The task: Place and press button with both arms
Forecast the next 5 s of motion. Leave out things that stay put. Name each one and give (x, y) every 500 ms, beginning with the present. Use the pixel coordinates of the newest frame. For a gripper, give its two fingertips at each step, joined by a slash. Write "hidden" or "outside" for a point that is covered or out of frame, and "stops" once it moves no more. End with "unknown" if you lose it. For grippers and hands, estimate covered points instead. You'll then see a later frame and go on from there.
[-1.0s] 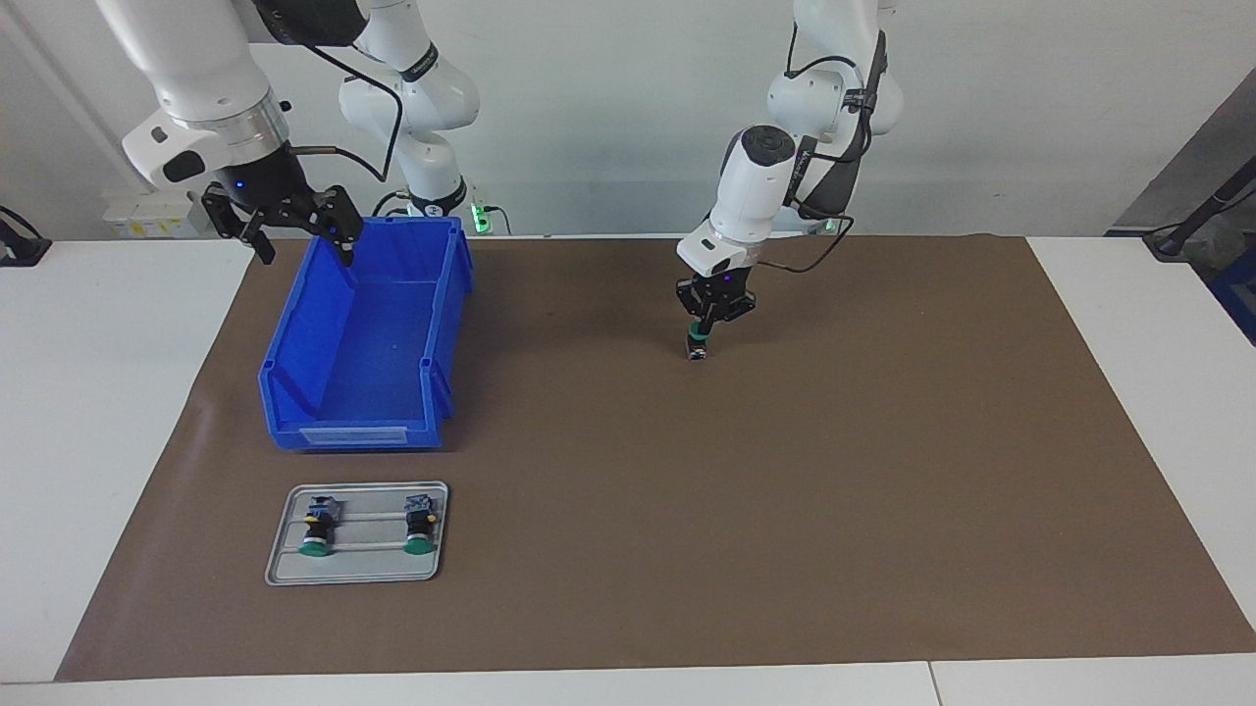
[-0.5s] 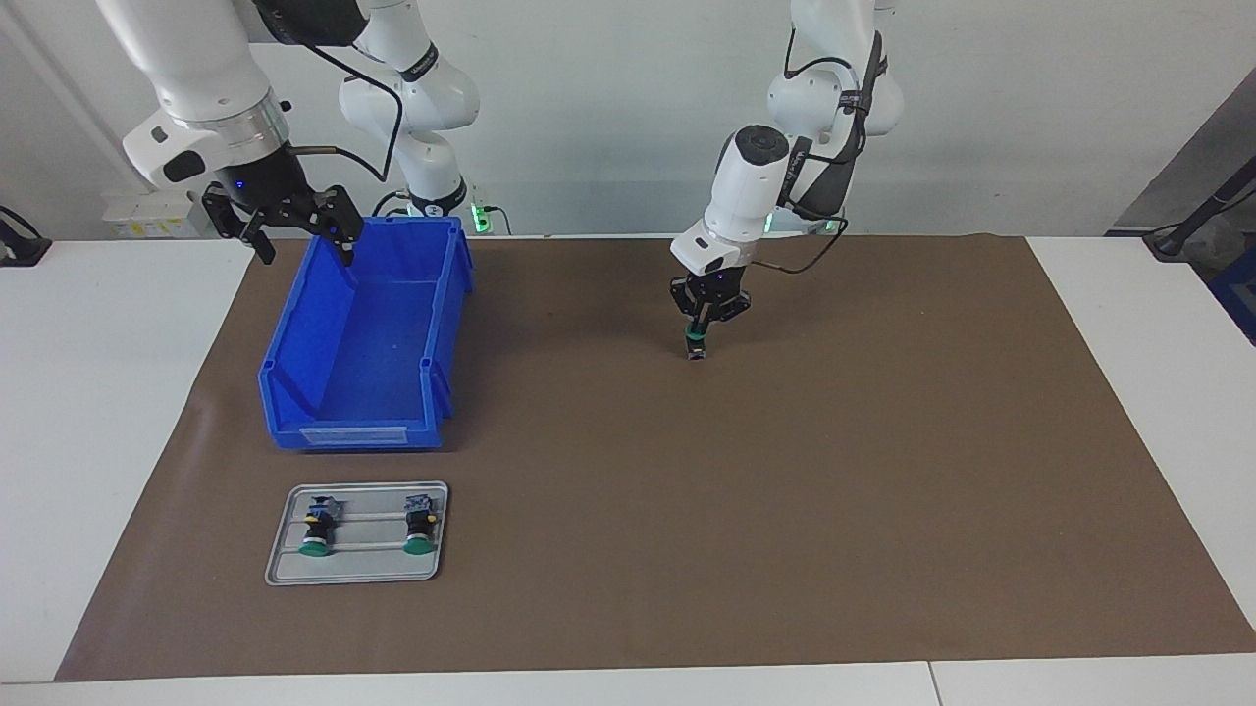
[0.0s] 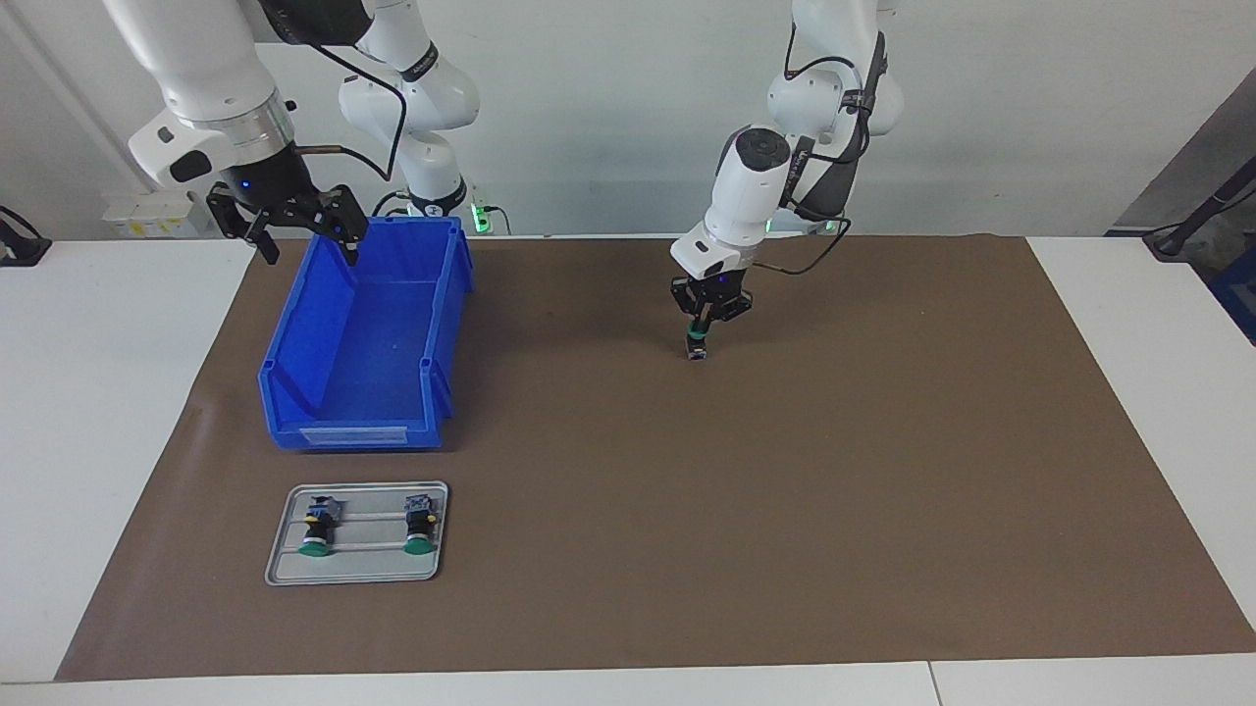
green-capped push button: (697, 341) (697, 341) (697, 341) (697, 341) (697, 341) (697, 341) (697, 341) (700, 341) (579, 336) (445, 330) (355, 348)
robot's left gripper: (696, 326)/(705, 328) (718, 317)/(728, 319) (801, 308)/(830, 311) (883, 269)/(946, 270) (908, 238)/(976, 237) (924, 246)/(992, 244) (935, 248)/(1001, 245) (951, 256)/(1016, 252) stops
robot's right gripper: (278, 258)/(351, 260) (286, 259)/(359, 260) (383, 283)/(452, 282) (566, 283)/(628, 282) (670, 317)/(723, 311) (680, 345)/(729, 338) (683, 348)/(717, 344) (692, 348)/(710, 346) (636, 322)/(658, 320) (426, 327)/(452, 325) (330, 356)/(355, 353)

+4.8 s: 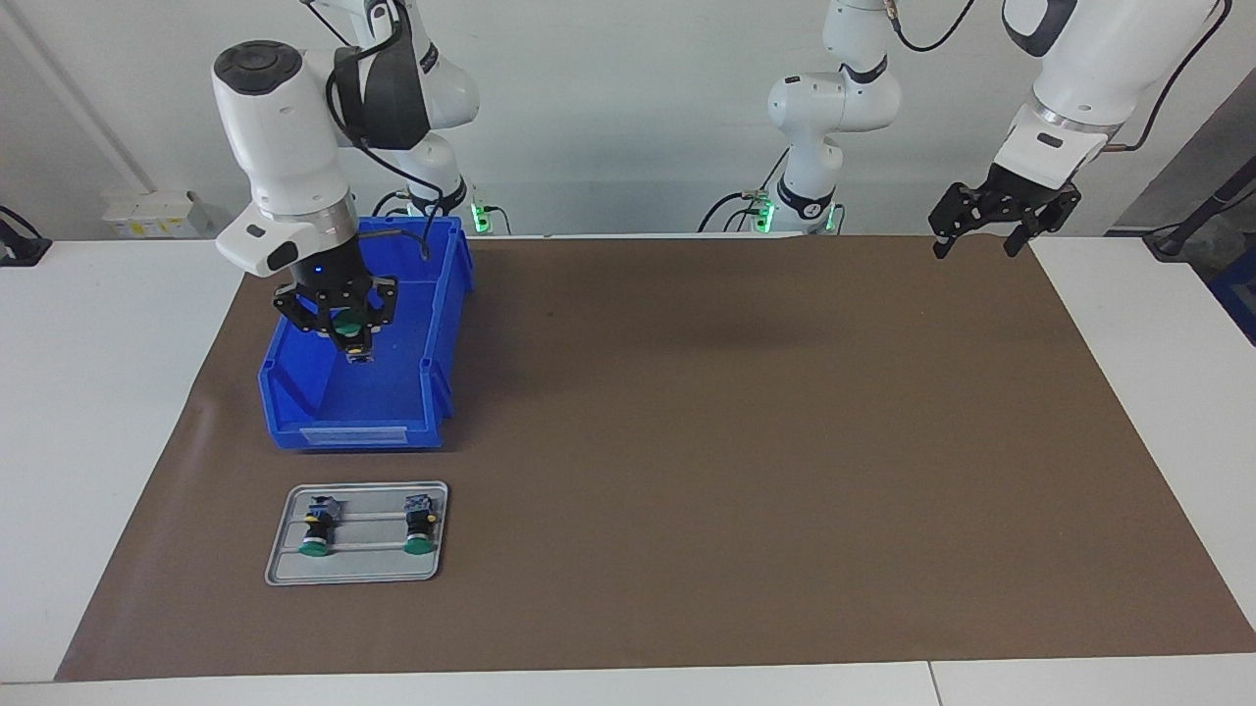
green-capped push button: (353, 341) (358, 364) (369, 373) stops
robot's right gripper: (343, 346)/(369, 343) (345, 375)/(367, 373) (363, 381)/(383, 378) (364, 380)/(391, 377) (335, 358)/(392, 352) (296, 308)/(361, 309) (257, 287)/(327, 290) (250, 281)/(319, 285) (263, 274)/(334, 277) (256, 237)/(328, 240) (255, 234)/(327, 237)

